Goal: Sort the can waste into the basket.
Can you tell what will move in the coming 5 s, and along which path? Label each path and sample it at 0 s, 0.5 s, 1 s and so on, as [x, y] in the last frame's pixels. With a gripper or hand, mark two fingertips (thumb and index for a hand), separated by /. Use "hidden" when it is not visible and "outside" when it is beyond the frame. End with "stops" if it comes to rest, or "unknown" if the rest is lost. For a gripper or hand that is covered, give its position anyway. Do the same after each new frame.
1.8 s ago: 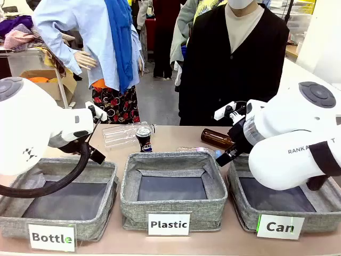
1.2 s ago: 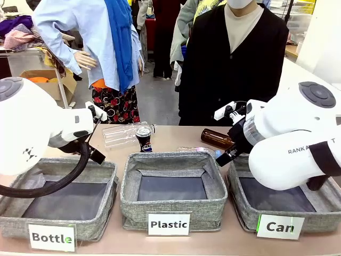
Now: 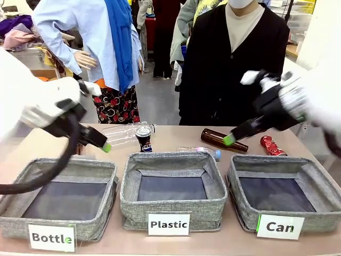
brown glass bottle: [224, 140] [224, 140] [224, 140] [224, 140] [224, 140] [224, 139] [223, 131] [201, 114] [144, 128] [111, 155] [102, 172]
hand on the left: outside outside outside [188, 125]/[184, 126] [200, 125]/[195, 129] [217, 126]/[210, 133] [223, 125]/[213, 132] [202, 108]/[190, 116] [151, 124]/[134, 126] [131, 133]/[113, 132] [136, 120]/[123, 120]
robot's left gripper: [109, 151]/[89, 143] [31, 129]/[37, 137] [22, 141]/[24, 154] [18, 141]/[20, 155] [19, 145]/[20, 156] [67, 132]/[63, 124] [106, 124]/[99, 113] [113, 125]/[107, 112] [50, 103]/[49, 91] outside outside
robot's right gripper: [243, 137]/[225, 143] [299, 132]/[301, 117] [321, 151]/[326, 132] stops

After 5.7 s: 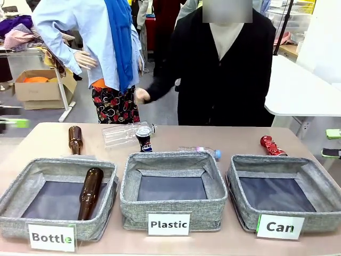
brown glass bottle: [76, 141] [76, 141] [76, 141] [76, 141] [76, 141] [76, 141] [76, 141] [74, 138] [67, 138] [62, 152] [65, 169]
hand on the left: [143, 102]/[136, 103] outside outside outside outside [137, 113]/[132, 111] [105, 131]/[92, 131] [84, 139]/[66, 139] [76, 140]/[57, 139] [76, 140]/[56, 140] [89, 122]/[75, 123]
robot's left gripper: [22, 124]/[18, 111] [114, 126]/[106, 109] [125, 136]/[120, 120] [129, 141]/[124, 125] [134, 146]/[130, 131] [141, 145]/[138, 132] [82, 149]/[82, 133] outside outside outside outside

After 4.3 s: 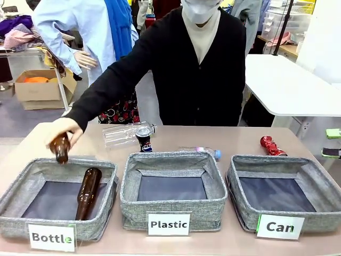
brown glass bottle: [60, 146] [63, 162] [67, 179] [69, 193] stops
hand on the left: [70, 147]/[48, 146] [83, 129]/[68, 130] [97, 112]/[87, 113] [119, 102]/[115, 104] [177, 121]/[175, 122] outside outside outside outside outside outside
hand on the right: outside outside outside outside outside outside outside outside outside [230, 113]/[225, 123] [222, 124]/[217, 133]
robot's left gripper: outside outside outside outside [67, 119]/[58, 111] [118, 132]/[110, 123] [133, 142]/[127, 130] [140, 147]/[136, 133] [144, 149]/[142, 135] [150, 146]/[147, 134] [155, 142]/[154, 139]

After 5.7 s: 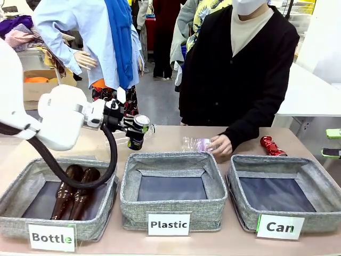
black Pepsi can: [138, 132] [107, 128] [60, 139] [112, 135] [98, 130] [151, 136] [252, 154] [285, 164] [289, 155] [283, 180] [279, 193]
small plastic bottle with blue cap: [202, 145] [199, 130] [178, 172] [178, 187] stops
hand on the left: [186, 125]/[183, 126] outside [188, 124]/[185, 126] [187, 124]/[184, 126] outside outside outside outside [149, 117]/[145, 119] [143, 124]/[133, 123] [140, 126]/[129, 123]
hand on the right: [211, 139]/[207, 148] [209, 130]/[210, 139] [181, 162]/[191, 171] [207, 127]/[210, 133] [225, 111]/[222, 116] outside outside outside outside outside outside
robot's left gripper: [153, 132]/[152, 130] [125, 130]/[125, 128] [82, 141]/[82, 138] [129, 140]/[130, 137] [109, 134]/[111, 132] [161, 136]/[162, 133] [281, 160]/[281, 157] [318, 175]/[317, 171] [311, 167]/[306, 154] [311, 166]/[306, 152] [310, 169]/[303, 146]
robot's right gripper: [322, 153]/[326, 133] [322, 153]/[326, 133] [322, 153]/[326, 133] [322, 153]/[326, 133] [322, 153]/[326, 133] [326, 151]/[331, 132] outside outside outside stops

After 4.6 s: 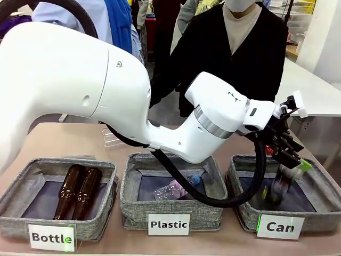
black Pepsi can: [281, 185] [278, 196] [277, 202] stops
small plastic bottle with blue cap: [177, 188] [177, 188] [177, 188] [177, 188] [185, 192] [191, 194] stops
large clear plastic bottle: [128, 134] [129, 132] [138, 135] [158, 154] [165, 177] [167, 182] stops
hand on the left: [141, 126]/[131, 124] [140, 127]/[128, 123] [146, 132]/[131, 127] [165, 147]/[139, 145] [167, 134]/[150, 135] outside [177, 126]/[173, 127] [180, 126]/[175, 127] [180, 126]/[176, 127] outside outside
robot's left gripper: [311, 167]/[305, 150] [310, 169]/[303, 146] [299, 178]/[297, 154] [318, 184]/[328, 155] [337, 167]/[338, 139] [336, 164]/[333, 135] [268, 127]/[265, 103] [141, 120]/[138, 111] [77, 113]/[79, 127] [77, 104]/[85, 124] [78, 106]/[85, 126]
robot's right gripper: outside outside outside outside outside outside outside [339, 137]/outside [275, 141]/[281, 121] [272, 137]/[278, 116] [272, 138]/[277, 117]

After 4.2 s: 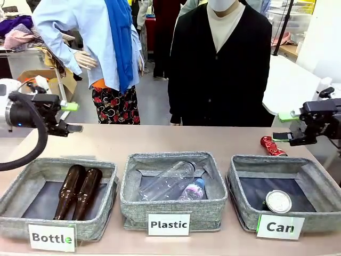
robot's right gripper: [272, 137]/[278, 116] [271, 138]/[277, 117] [272, 138]/[277, 117] [295, 124]/[289, 115] [333, 115]/[311, 121] [327, 125]/[305, 130] [290, 129]/[270, 127] [283, 138]/[263, 134] [280, 151]/[259, 148] [280, 152]/[258, 149] [272, 153]/[265, 152]

